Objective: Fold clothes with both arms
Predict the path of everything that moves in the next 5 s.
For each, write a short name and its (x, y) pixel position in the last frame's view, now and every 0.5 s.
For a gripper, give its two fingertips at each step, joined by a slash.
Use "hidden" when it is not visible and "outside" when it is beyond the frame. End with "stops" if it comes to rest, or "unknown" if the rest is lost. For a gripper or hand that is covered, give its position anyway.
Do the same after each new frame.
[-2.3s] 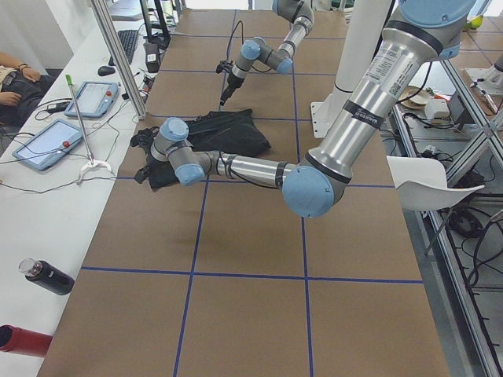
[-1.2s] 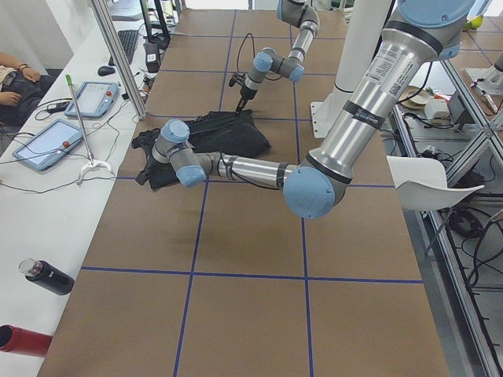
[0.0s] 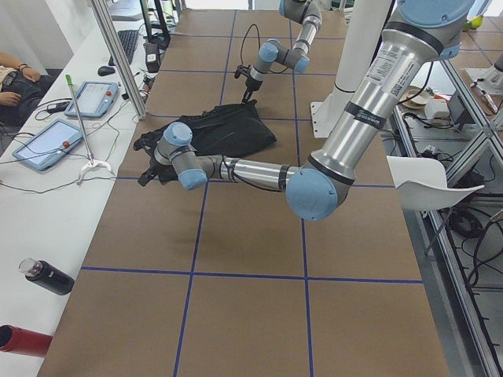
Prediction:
black garment: (212, 137) (226, 133) (239, 128) (247, 125) stops
robot's right gripper: (242, 107)/(243, 106) (265, 103)/(266, 102) (278, 101)/(278, 101) (285, 99)/(285, 98) (288, 98)/(289, 97) (276, 97)/(277, 88) (253, 104)/(254, 93) (242, 113)/(243, 100) (244, 112)/(244, 98) (247, 99)/(245, 85) (248, 90)/(245, 75)

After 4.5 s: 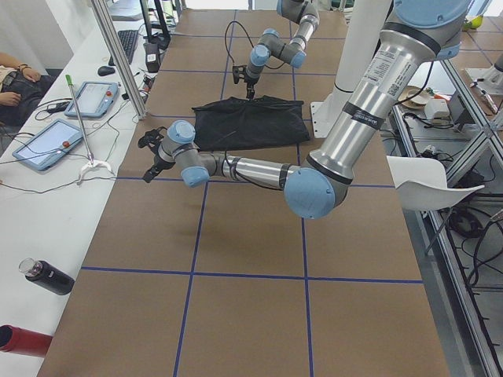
robot's left gripper: (148, 180)/(163, 167) (149, 178)/(163, 165) (174, 162)/(184, 146) (193, 153)/(201, 137) stops
robot's right gripper: (248, 98)/(245, 84) (247, 89)/(245, 75) (248, 86)/(247, 74) (257, 97)/(258, 87) (264, 106)/(264, 95) (270, 108)/(270, 100) (270, 111)/(270, 103) (270, 106)/(270, 104) (270, 97)/(270, 97) (270, 94)/(270, 90) (264, 97)/(263, 85)

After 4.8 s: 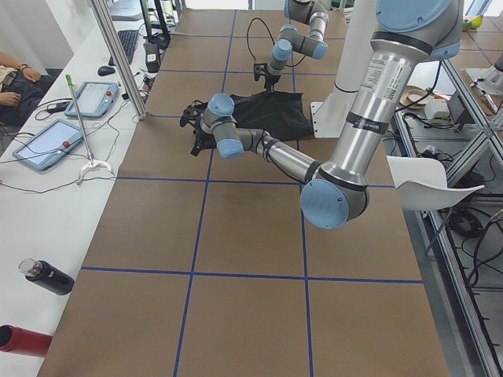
robot's left gripper: (194, 153)/(203, 136) (195, 152)/(203, 136) (195, 152)/(204, 136) (195, 152)/(204, 136) (195, 152)/(204, 136) (202, 147)/(210, 131) (230, 138)/(235, 121) (267, 132)/(269, 115) (289, 136)/(288, 120) (304, 138)/(302, 122) (306, 139)/(305, 127)
robot's right gripper: (267, 97)/(265, 88) (268, 93)/(266, 81) (281, 98)/(279, 86) (285, 97)/(284, 84) (286, 92)/(285, 78) (279, 86)/(277, 73) (267, 75)/(265, 64) (263, 69)/(261, 60) (260, 66)/(258, 57) stops

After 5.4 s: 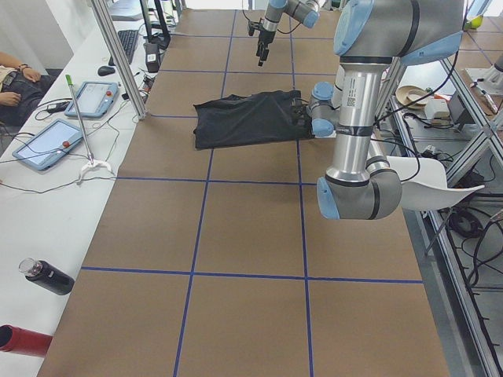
robot's right gripper: (260, 66)/(258, 56) (260, 66)/(258, 56) (259, 66)/(257, 56) (259, 68)/(257, 58) (259, 81)/(261, 74) (266, 93)/(269, 87) (269, 97)/(271, 92) (270, 99)/(272, 95) stops

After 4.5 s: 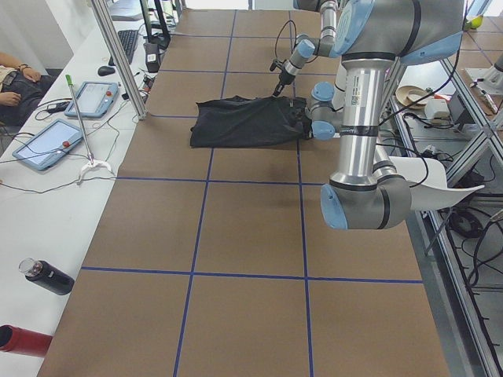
black garment: (248, 123) (246, 122) (243, 121) (240, 120) (230, 122) (221, 123) (213, 124) (208, 124) (204, 123) stops
robot's left gripper: (303, 135)/(303, 134) (303, 134)/(303, 134) (298, 126)/(298, 125) (276, 111)/(276, 110) (246, 107)/(246, 106) (219, 116)/(219, 115) (196, 120)/(197, 120) (181, 128)/(181, 127) (174, 125)/(178, 115) (172, 140)/(183, 127) (171, 145)/(184, 132)
robot's right gripper: (271, 99)/(272, 98) (272, 99)/(272, 98) (269, 95)/(269, 94) (256, 88)/(257, 87) (239, 84)/(240, 83) (225, 91)/(225, 91) (214, 93)/(214, 93) (212, 95)/(212, 94) (205, 94)/(209, 88) (205, 95)/(212, 86) (224, 113)/(225, 98)

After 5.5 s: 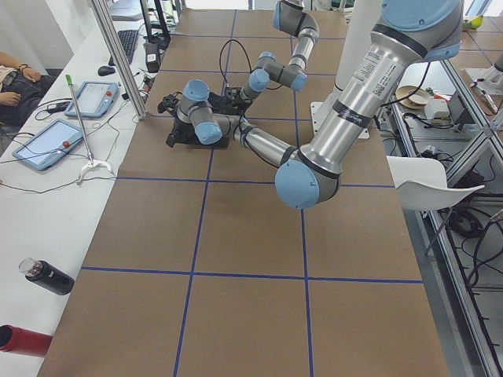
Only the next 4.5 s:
robot's right gripper: (235, 120)/(234, 106) (237, 116)/(235, 107) (230, 107)/(230, 106) (206, 93)/(206, 93) (188, 87)/(188, 87) (182, 91)/(183, 85) (197, 105)/(199, 91) (217, 116)/(217, 102) (222, 117)/(221, 105) (223, 116)/(221, 106)

